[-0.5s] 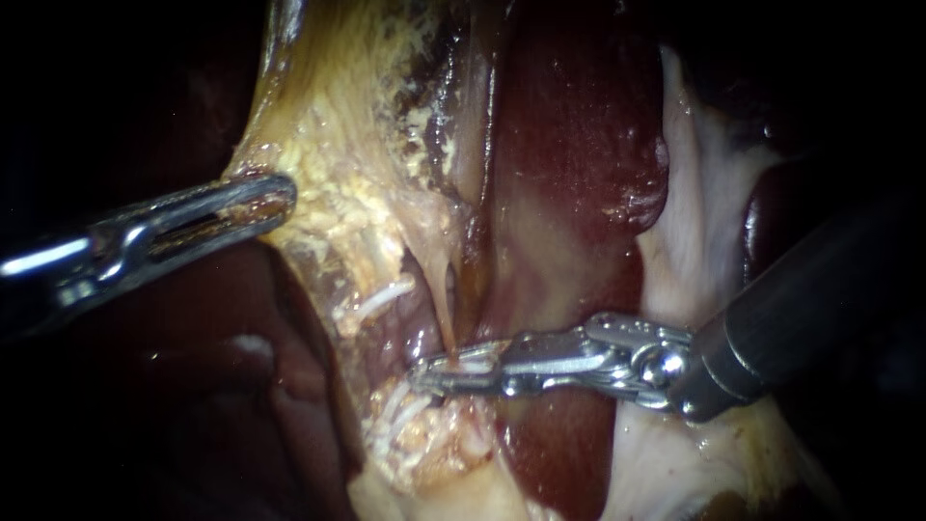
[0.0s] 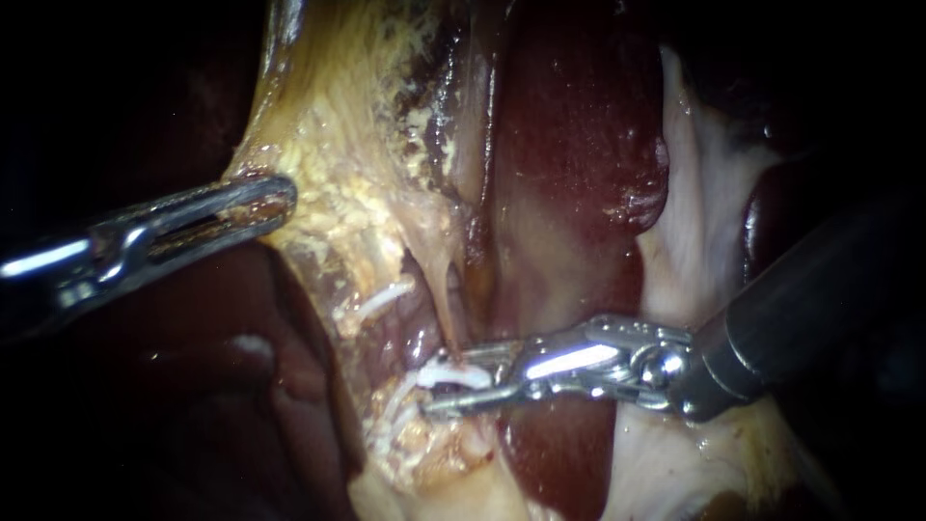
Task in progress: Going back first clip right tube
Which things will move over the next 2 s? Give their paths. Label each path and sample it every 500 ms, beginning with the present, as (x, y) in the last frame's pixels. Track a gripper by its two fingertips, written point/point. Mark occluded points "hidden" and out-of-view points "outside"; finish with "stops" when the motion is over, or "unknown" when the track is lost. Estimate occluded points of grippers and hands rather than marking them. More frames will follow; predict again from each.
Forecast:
yellowish gallbladder tissue: (356, 156) (356, 156) (356, 156) (362, 155) (388, 151)
left gripper: (295, 185)/(289, 210) (292, 185)/(287, 210) (293, 185)/(287, 210) (305, 185)/(299, 210) (350, 185)/(344, 208)
right gripper: (435, 357)/(424, 410) (460, 344)/(456, 426) (508, 283)/(506, 376) (550, 234)/(550, 336) (563, 234)/(563, 339)

